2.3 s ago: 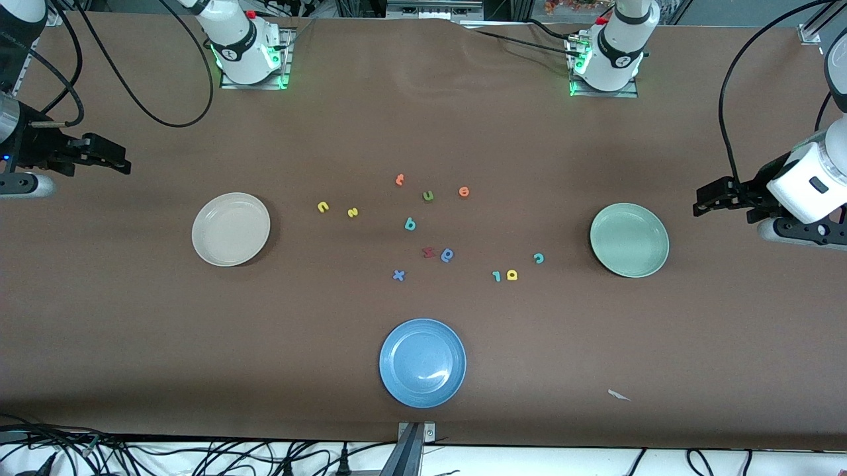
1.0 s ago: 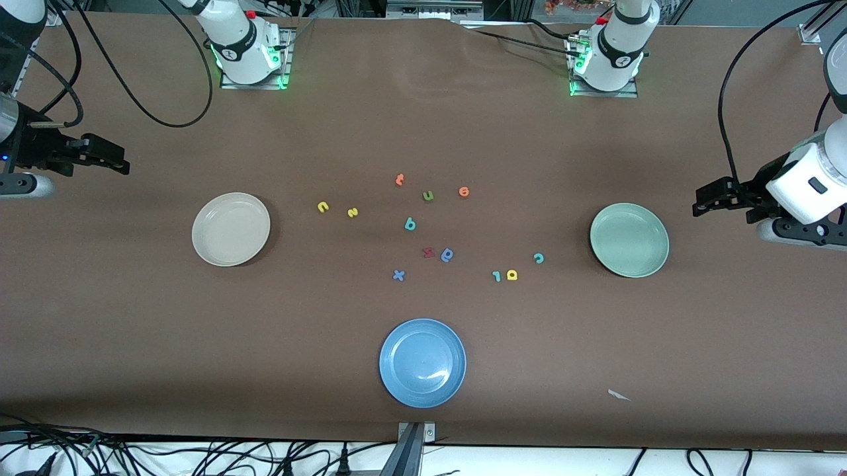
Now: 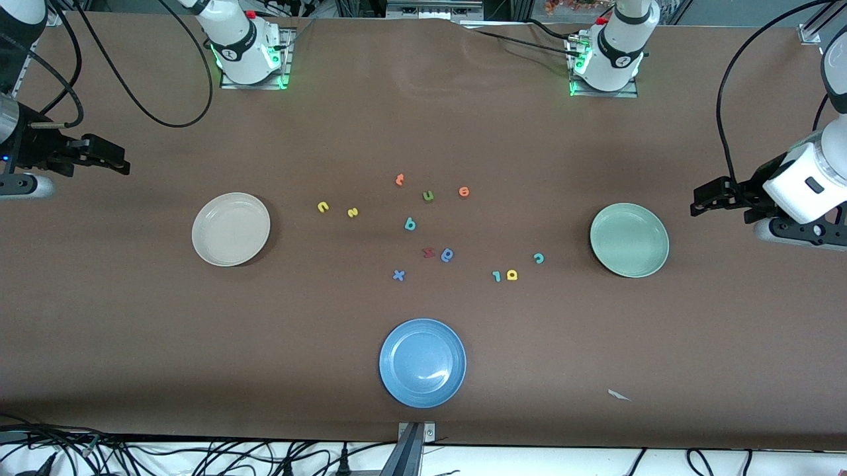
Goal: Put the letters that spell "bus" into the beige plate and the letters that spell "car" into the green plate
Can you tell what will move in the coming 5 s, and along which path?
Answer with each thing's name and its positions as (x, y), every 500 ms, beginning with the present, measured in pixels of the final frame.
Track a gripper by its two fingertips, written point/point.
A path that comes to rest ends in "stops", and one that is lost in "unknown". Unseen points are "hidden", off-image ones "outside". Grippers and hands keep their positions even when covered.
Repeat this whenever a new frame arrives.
robot's left gripper: (693, 211)/(743, 217) (692, 211)/(742, 217) (690, 211)/(739, 218) (660, 216)/(706, 219) (596, 241)/(637, 234) (558, 263)/(593, 248) (536, 263)/(567, 249) (526, 257)/(554, 245) (522, 256)/(545, 246) stops
robot's right gripper: (75, 172)/(126, 170) (75, 172)/(126, 170) (75, 172)/(126, 170) (75, 171)/(125, 170) (67, 170)/(117, 170) (68, 170)/(118, 170) (86, 174)/(135, 172) (159, 215)/(206, 212) (242, 231)/(282, 228) (273, 223)/(309, 220) (291, 214)/(325, 211)

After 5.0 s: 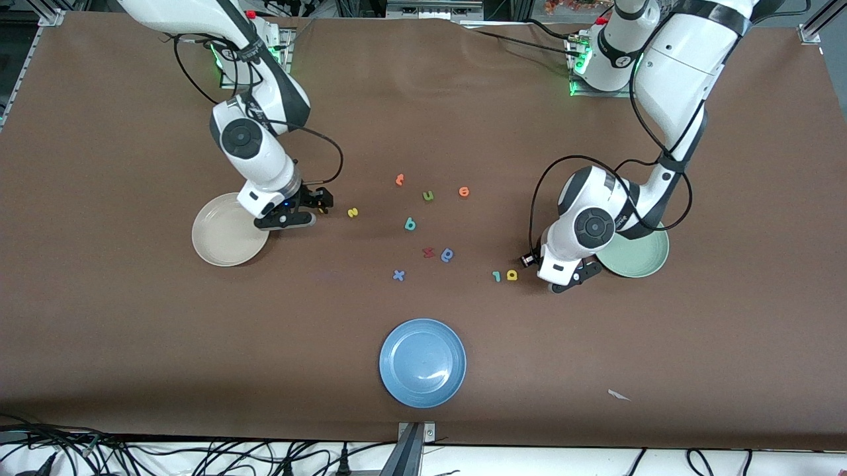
yellow letter u: hidden (323, 206) hidden hidden hidden hidden hidden hidden hidden hidden (212, 234)
robot's left gripper: (526, 260)/(544, 251) (532, 258)/(541, 254) (536, 262)/(543, 258) (580, 244)/(589, 241) (628, 223)/(638, 222) (615, 224)/(624, 223) (609, 230)/(631, 227) (589, 255)/(623, 242) (539, 283)/(566, 262) (511, 288)/(532, 262) (498, 282)/(517, 256)
robot's right gripper: (290, 215)/(324, 211) (301, 212)/(334, 208) (306, 210)/(338, 206) (307, 210)/(338, 206) (313, 211)/(332, 208) (316, 211)/(328, 209) (317, 210)/(327, 209) (293, 213)/(304, 210) (238, 225)/(249, 221) (199, 229)/(213, 223) (196, 230)/(220, 221)

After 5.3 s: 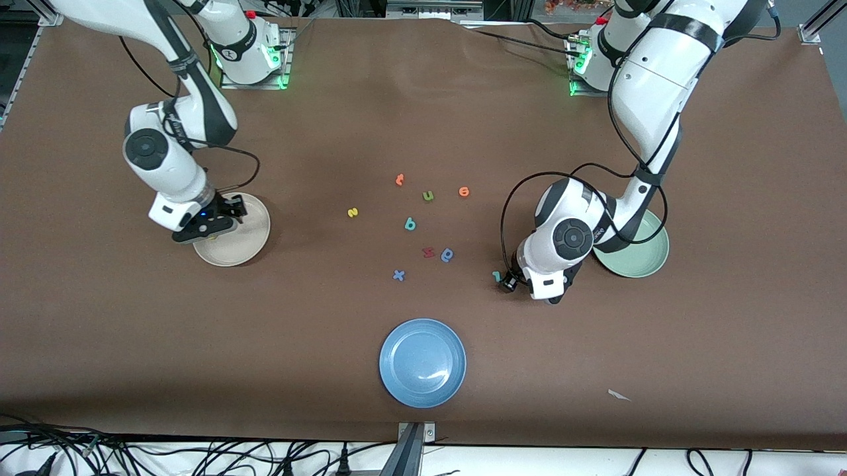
robot's left gripper: (502, 282)/(517, 259) (502, 282)/(515, 258) (501, 279)/(511, 261) (502, 278)/(509, 264) (502, 278)/(509, 265) (504, 279)/(511, 265) (506, 278)/(511, 269) (519, 286)/(524, 276) (581, 254)/(589, 244) (615, 229)/(626, 223) (622, 219)/(632, 214)
robot's right gripper: (214, 229)/(240, 222) (279, 222)/(310, 217) (329, 218)/(359, 213) (340, 213)/(370, 206) (335, 216)/(365, 208) (342, 213)/(370, 205) (343, 214)/(366, 207) (345, 215)/(364, 209) (348, 215)/(363, 211) (348, 217)/(357, 214) (279, 229)/(289, 226)

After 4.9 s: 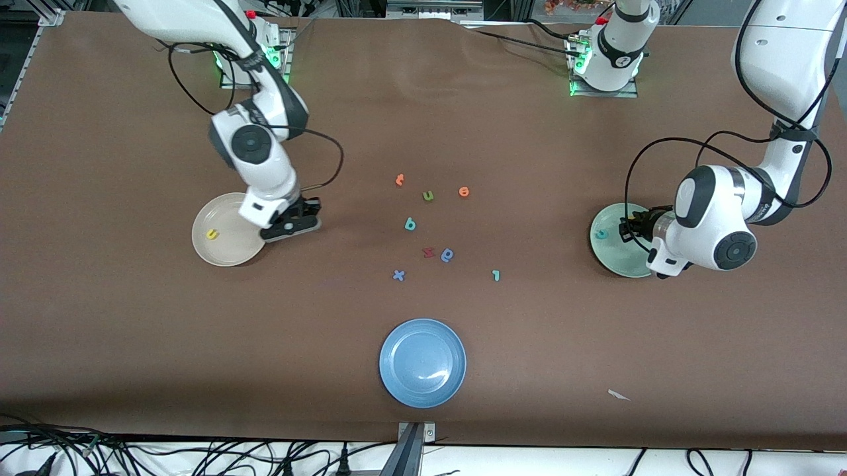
robot's left gripper: (622, 221)/(632, 215) (619, 221)/(637, 212) (591, 253)/(621, 231) (520, 284)/(543, 258) (495, 286)/(516, 260) (492, 287)/(512, 262) (488, 283)/(507, 261) (491, 281)/(501, 268) (494, 277)/(497, 273) (505, 286)/(508, 283) (564, 265)/(567, 262)
robot's right gripper: (297, 228)/(307, 225) (236, 226)/(247, 223) (231, 226)/(258, 217) (266, 219)/(299, 211) (314, 211)/(348, 207) (340, 211)/(373, 210) (366, 214)/(399, 217) (385, 220)/(417, 225) (391, 222)/(422, 228) (399, 225)/(417, 228) (402, 226)/(414, 228)

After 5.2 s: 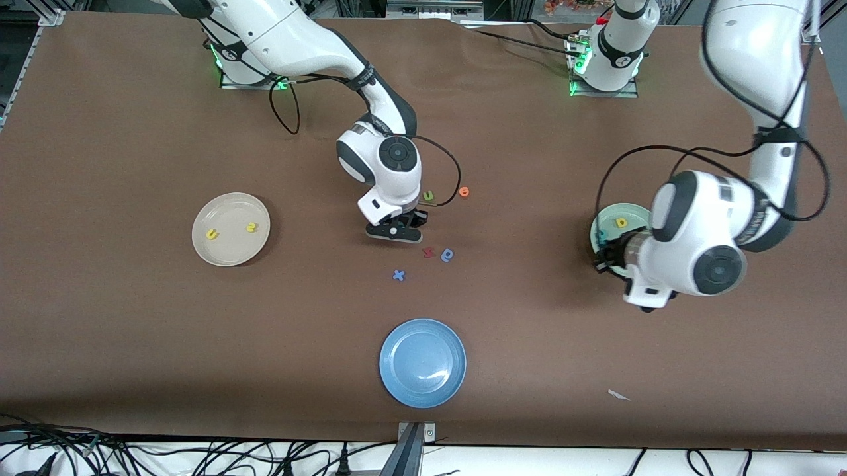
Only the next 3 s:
robot's left gripper: (599, 247)/(603, 245) (650, 231)/(654, 229) (641, 233)/(645, 231) (643, 246)/(664, 237) (655, 257)/(695, 244) (676, 248)/(723, 242) (667, 236)/(718, 234)
robot's right gripper: (394, 228)/(404, 229) (327, 237)/(338, 237) (239, 228)/(251, 226) (221, 230)/(244, 224) (192, 238)/(231, 229) (155, 221)/(200, 214) (135, 206)/(183, 200)

